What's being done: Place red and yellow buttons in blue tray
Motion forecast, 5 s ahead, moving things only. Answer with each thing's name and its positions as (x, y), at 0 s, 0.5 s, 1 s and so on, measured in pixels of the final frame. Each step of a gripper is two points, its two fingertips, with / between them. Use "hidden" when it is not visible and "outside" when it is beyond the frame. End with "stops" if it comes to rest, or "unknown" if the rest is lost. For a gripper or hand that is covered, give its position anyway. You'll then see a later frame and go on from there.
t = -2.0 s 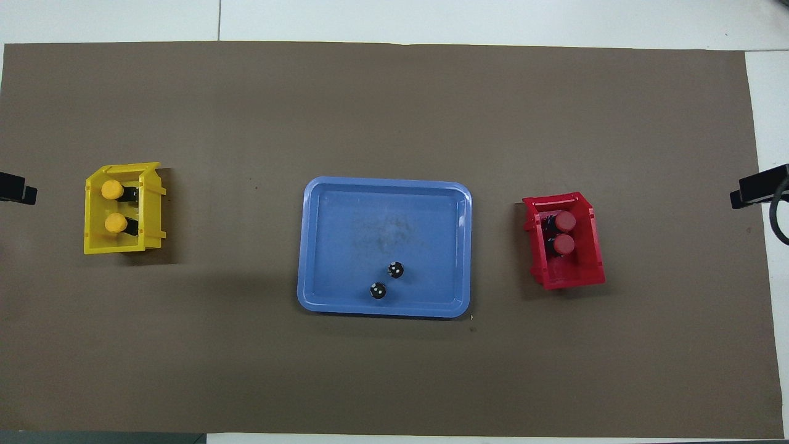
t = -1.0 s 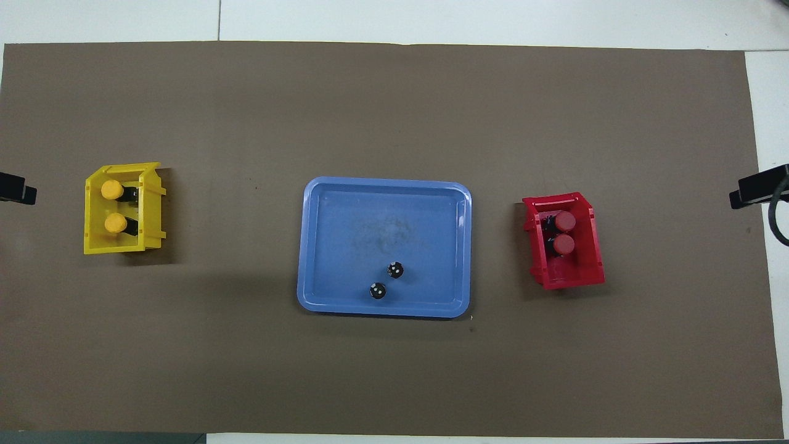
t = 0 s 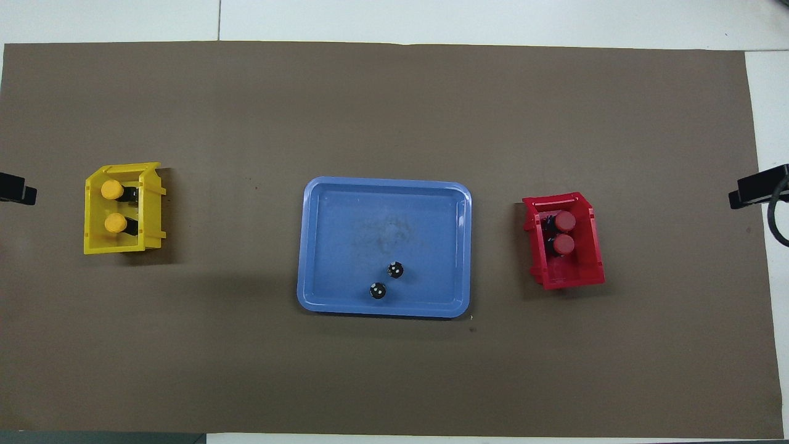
red push button: (561, 222) (561, 222) (561, 222) (561, 222) (561, 222) (561, 222) (561, 222) hidden (446, 196) hidden hidden
robot's left gripper: (26, 197)/outside (27, 203)/outside (27, 203)/outside (28, 203)/outside (28, 203)/outside (28, 205)/outside (27, 204)/outside (58, 168)/outside (95, 164)/(61, 164) (117, 180)/(84, 182) (122, 188)/(101, 190)
robot's right gripper: outside/(737, 200) outside/(725, 198) (659, 147)/(600, 149) (595, 186)/(549, 187) (583, 207)/(550, 208) (579, 214)/(549, 215) (572, 218)/(550, 219) (581, 209)/(559, 210) (492, 180)/(468, 179) (397, 222)/(376, 220) (401, 223)/(381, 221)

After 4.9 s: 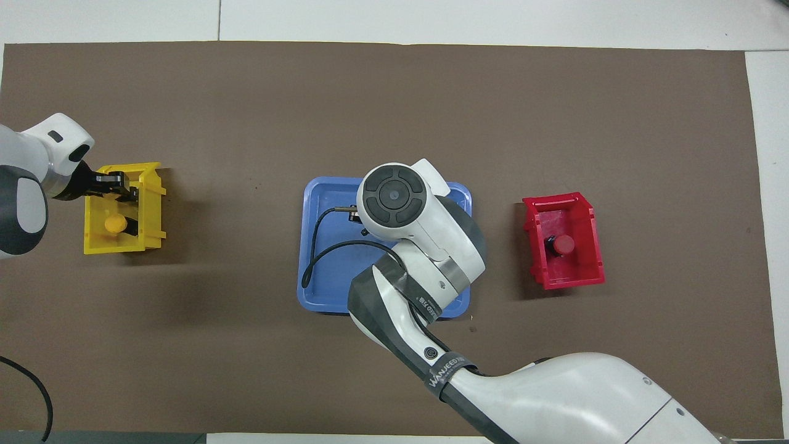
red push button: (561, 244) (561, 244) (561, 244) (561, 244) (561, 244) (561, 244) (561, 244) (561, 244) hidden hidden (436, 226)
yellow push button: (118, 191) (88, 155) hidden hidden hidden (351, 222) stops
yellow push button: (120, 223) (120, 223) hidden (120, 223) (120, 223) (120, 223) (120, 223) (120, 223) (120, 223) (120, 223) (101, 210)
robot's left gripper: (124, 188)/(98, 190) (86, 148)/(62, 150) (303, 172)/(280, 176) (360, 213)/(340, 216) (362, 216)/(332, 221) (237, 184)/(178, 196) (98, 180)/(42, 182) (105, 202)/(62, 204) (121, 214)/(83, 214) (129, 222)/(94, 223) (103, 212)/(81, 211)
robot's right gripper: (401, 221)/(381, 219) (424, 209)/(386, 204) (566, 189)/(524, 188) (592, 234)/(557, 237) (585, 236)/(553, 239) (576, 239)/(545, 242) (579, 243)/(549, 247) (574, 244)/(554, 246) (511, 203)/(489, 203) (459, 214)/(440, 213) (453, 226)/(428, 225)

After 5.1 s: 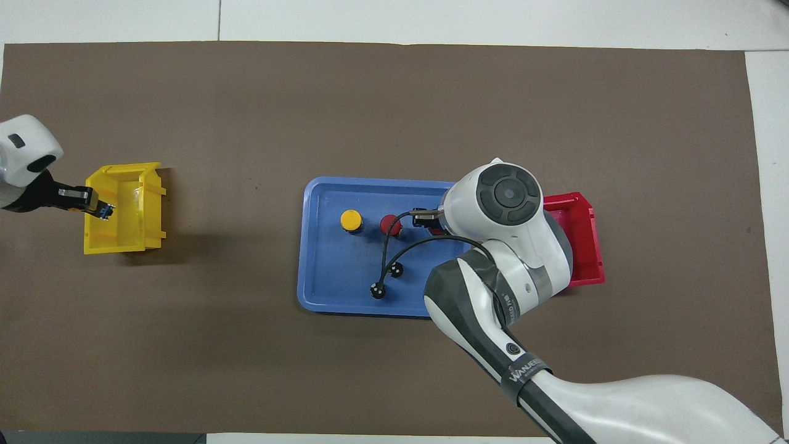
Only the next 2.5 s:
yellow push button: (95, 206) (219, 222) (301, 227) (317, 220) stops
robot's left gripper: (87, 201)/(63, 200) (239, 208)/(216, 210) (310, 228)/(289, 229) (319, 219)/(299, 221) (327, 217)/(301, 219) (323, 208)/(292, 211)
robot's right gripper: (464, 220)/(432, 219) (635, 176)/(574, 169) (769, 197)/(695, 195) outside/(722, 205) stops

